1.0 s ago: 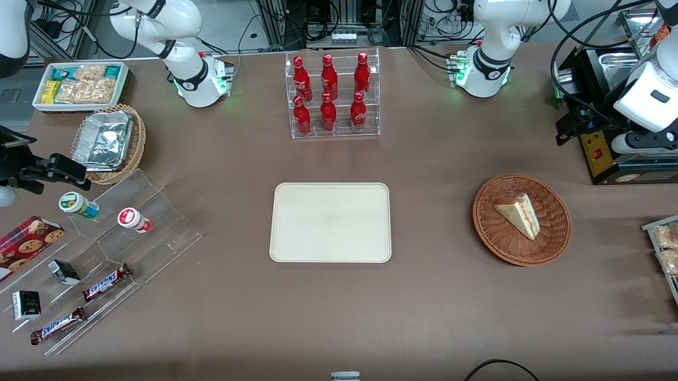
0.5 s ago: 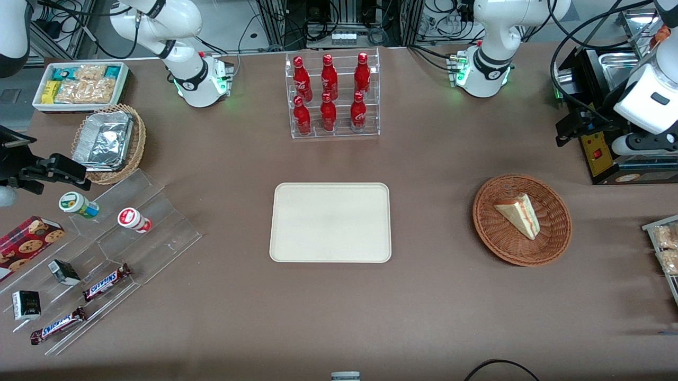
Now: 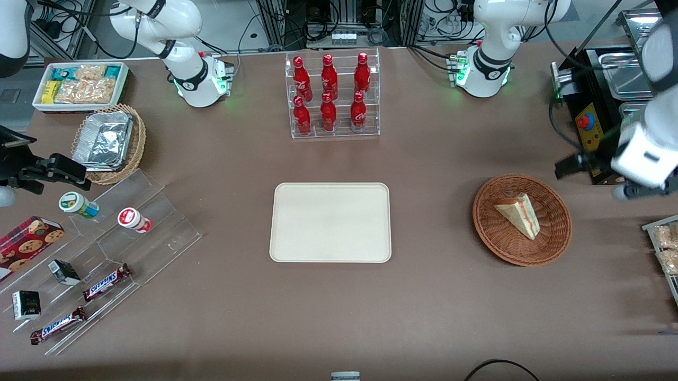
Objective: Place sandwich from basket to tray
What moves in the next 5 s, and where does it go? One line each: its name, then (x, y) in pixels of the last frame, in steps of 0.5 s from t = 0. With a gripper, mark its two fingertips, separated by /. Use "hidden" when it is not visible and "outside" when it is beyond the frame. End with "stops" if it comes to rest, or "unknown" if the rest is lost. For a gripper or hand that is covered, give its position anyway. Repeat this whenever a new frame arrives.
triangular sandwich: (519, 215) (519, 215) (519, 215) (519, 215) (522, 214) (528, 211) (519, 211) (461, 218) hidden hidden hidden
gripper: (559, 177)/(598, 169) (555, 217)/(583, 201) (537, 220)/(558, 201) (525, 229)/(540, 207) (515, 225)/(530, 203) (517, 211)/(526, 202) (523, 218)/(533, 208) (460, 223)/(472, 217) (396, 216)/(410, 213) (367, 218)/(381, 217) (352, 215)/(366, 216)

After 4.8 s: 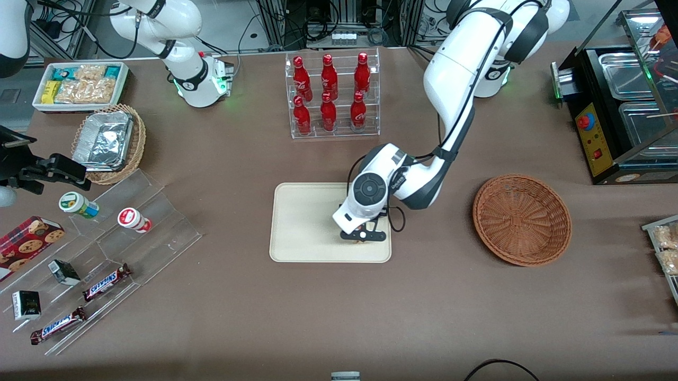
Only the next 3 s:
gripper: (354, 216)/(368, 217) (352, 215)/(368, 216) (347, 220)/(375, 220) (405, 230)/(438, 222) (502, 213)/(538, 203) (539, 167)/(580, 159) (546, 145)/(589, 142)

